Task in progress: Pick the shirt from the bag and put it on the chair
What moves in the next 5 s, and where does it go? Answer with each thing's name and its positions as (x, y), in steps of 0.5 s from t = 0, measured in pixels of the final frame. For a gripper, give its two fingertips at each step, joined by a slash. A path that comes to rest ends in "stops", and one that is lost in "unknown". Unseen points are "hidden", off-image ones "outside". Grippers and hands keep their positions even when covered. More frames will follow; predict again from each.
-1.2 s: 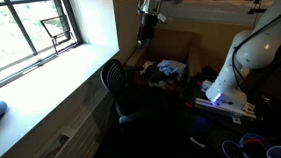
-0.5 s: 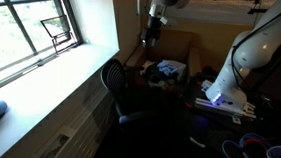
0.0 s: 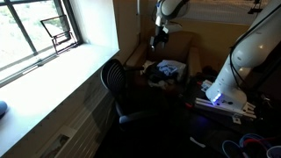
gripper: (162, 48)/(154, 51) (176, 51)/(167, 53) (178, 51)/(169, 54) (184, 55)/(174, 57) (183, 59)/(176, 63) (185, 60)/(178, 65) (181, 67)/(175, 72) (177, 65)/(171, 69) (175, 67)/(171, 70) (173, 67)/(173, 67) (167, 49)/(167, 49)

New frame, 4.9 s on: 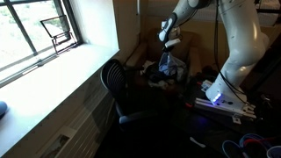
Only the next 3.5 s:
light blue shirt: (172, 66) (172, 61) (166, 58) (154, 52) (139, 57) (134, 65) (128, 79) (131, 79)
gripper: (168, 54)/(168, 54) (164, 38)/(164, 38) (164, 33)/(163, 34) (151, 11)/(150, 11) (137, 21)/(137, 21) (131, 32)/(131, 32) (121, 48)/(121, 47) (128, 40)/(128, 40)

